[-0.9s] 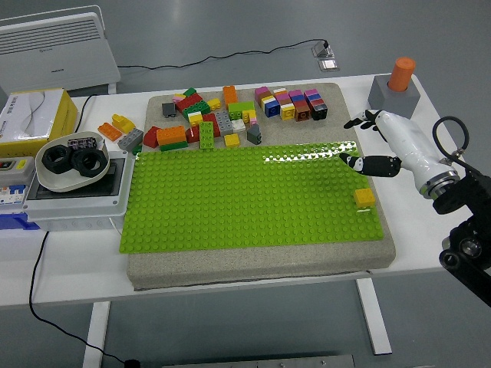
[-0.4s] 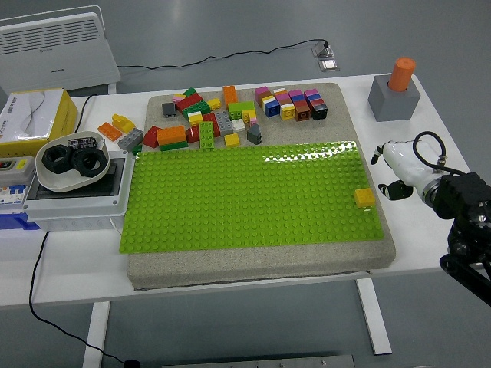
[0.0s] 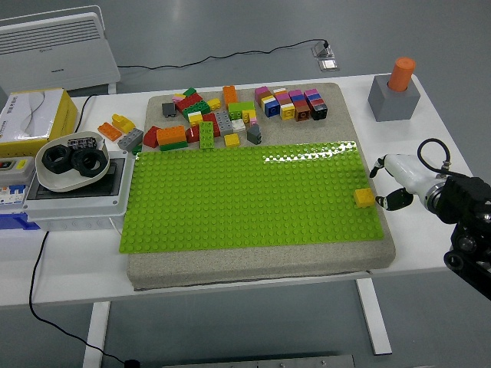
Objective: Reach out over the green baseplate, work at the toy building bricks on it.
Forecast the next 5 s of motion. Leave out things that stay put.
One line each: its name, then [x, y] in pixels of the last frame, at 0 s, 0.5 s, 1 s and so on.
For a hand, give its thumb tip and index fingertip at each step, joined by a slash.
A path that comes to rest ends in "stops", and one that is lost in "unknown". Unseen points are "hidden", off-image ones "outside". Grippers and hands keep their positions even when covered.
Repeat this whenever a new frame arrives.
small yellow square brick: [364, 198] [364, 198] [365, 199] [366, 200] [351, 193] [316, 177] [298, 175] [294, 179] stops
white and black robot hand: [377, 199]/[371, 176] [371, 207]/[367, 185] [367, 209]/[363, 188] [363, 210]/[362, 190] [347, 203]/[346, 183] [313, 187]/[312, 168] [296, 185]/[294, 166] [292, 188]/[290, 169] [292, 187]/[288, 164] [292, 185]/[288, 160] [298, 187]/[294, 163]

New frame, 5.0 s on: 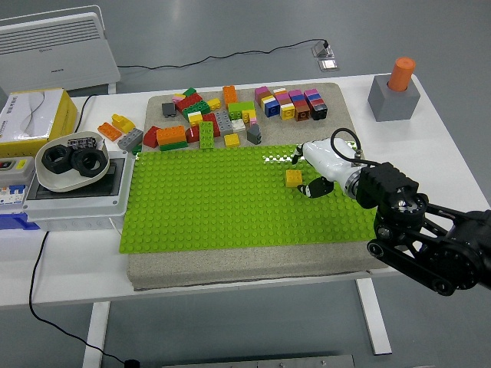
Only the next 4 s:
white and black robot hand: [298, 187]/[294, 163] [290, 200]/[293, 173] [289, 203]/[293, 176] [286, 189]/[291, 161] [305, 158]/[316, 132] [387, 123]/[395, 115] [416, 136]/[424, 120] [419, 144]/[426, 127] [420, 146]/[425, 130]

